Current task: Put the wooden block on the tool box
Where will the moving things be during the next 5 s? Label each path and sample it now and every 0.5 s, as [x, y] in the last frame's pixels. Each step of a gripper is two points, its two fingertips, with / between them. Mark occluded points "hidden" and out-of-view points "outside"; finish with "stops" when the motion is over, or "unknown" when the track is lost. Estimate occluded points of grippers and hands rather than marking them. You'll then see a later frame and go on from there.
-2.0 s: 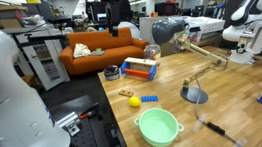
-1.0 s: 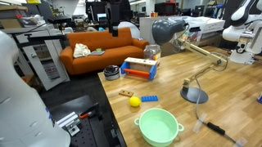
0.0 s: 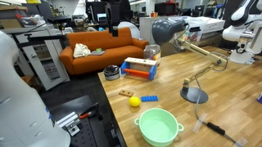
gripper: [116, 36]/[112, 33] [116, 36]/[112, 33] [116, 36]/[112, 33] [121, 40]/[116, 37] [123, 41]/[119, 37] [123, 43]/[121, 39] [125, 51]/[123, 46] [125, 50]/[123, 46] [127, 57]/[128, 52] [129, 75]/[132, 69] [129, 75]/[132, 70]

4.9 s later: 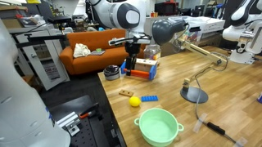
flat wooden block with holes: [126, 93] [126, 93] [126, 93] [126, 93] [126, 93] [126, 93] [126, 93] [127, 94] [130, 90] [131, 84] [131, 76]
gripper: [129, 75]/[132, 70] [125, 79]/[129, 74] [124, 87]/[128, 81] [124, 92]/[128, 86] [124, 95]/[128, 89] [126, 95]/[129, 90] [127, 93]/[129, 91] [128, 93]/[129, 92] [132, 88]/[132, 87] [134, 84]/[135, 83] [133, 74]/[134, 73]

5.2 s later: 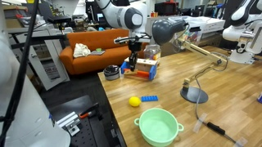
flat wooden block with holes: [131, 73] [131, 71] [130, 69] [132, 62] [132, 61] [132, 61] [133, 60] [134, 58] stops
gripper: [133, 71]/[133, 70] [133, 68]/[133, 68] [132, 68]/[133, 67] [133, 60]/[133, 59] [134, 59]/[135, 59] [134, 59]/[135, 59] [135, 56]/[136, 56] [136, 57]/[136, 56] stops

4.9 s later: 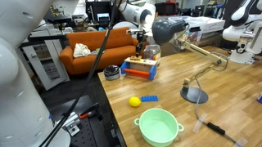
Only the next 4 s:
gripper: [137, 57]/[138, 56] [136, 57]/[137, 57] [138, 57]/[139, 57] [139, 57]/[140, 57] [140, 58]/[141, 58] [140, 59]/[141, 59] [139, 59]/[141, 58] [139, 55]/[142, 53] [138, 52]/[141, 51]

